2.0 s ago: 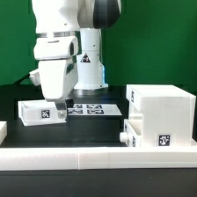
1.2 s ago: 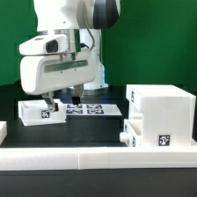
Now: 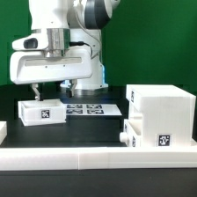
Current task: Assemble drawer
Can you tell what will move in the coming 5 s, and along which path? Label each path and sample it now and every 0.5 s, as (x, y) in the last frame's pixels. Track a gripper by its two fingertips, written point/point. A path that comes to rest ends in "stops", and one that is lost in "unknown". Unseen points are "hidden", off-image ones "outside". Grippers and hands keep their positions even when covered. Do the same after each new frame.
white drawer tray with knob: (42, 112) (42, 112) (42, 112) (43, 113) (47, 112) (59, 109) (70, 106) (78, 107) (87, 108) (95, 110) (97, 113)
gripper: (41, 101)/(66, 98) (46, 108)/(69, 105) (46, 115)/(69, 112) (54, 114)/(62, 113) (58, 113)/(60, 113) (75, 105)/(77, 105) (81, 104)/(82, 104) (81, 105)/(81, 104) (79, 106)/(80, 106) (84, 109)/(84, 109) (87, 110)/(87, 110)

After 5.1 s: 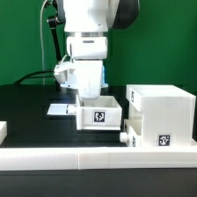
white drawer tray with knob: (97, 113) (110, 115) (111, 116) (113, 116) (116, 117) (119, 118) (121, 118) stops
gripper: (87, 110)/(87, 110) (97, 113)/(96, 112) (98, 113)/(98, 112) (102, 115)/(101, 115) (103, 115)/(103, 115) (107, 115)/(107, 115) (108, 116)/(108, 115) (109, 116)/(109, 115) (112, 113)/(109, 108) (99, 93)/(95, 87) (84, 91)/(82, 85)

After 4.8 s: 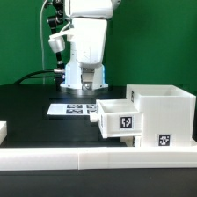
white drawer tray with knob: (123, 118) (123, 118) (123, 118) (124, 118) (128, 118) (133, 118) (137, 118) (138, 118) (139, 118) (146, 117) (156, 117)
gripper: (87, 90)/(85, 84) (76, 104)/(73, 96) (83, 127)/(81, 115) (92, 132)/(89, 119) (98, 133)/(94, 120) (98, 133)/(97, 119) (108, 132)/(102, 121) (114, 131)/(106, 120) (111, 133)/(105, 121) (117, 123)/(110, 113) (131, 128)/(123, 117)

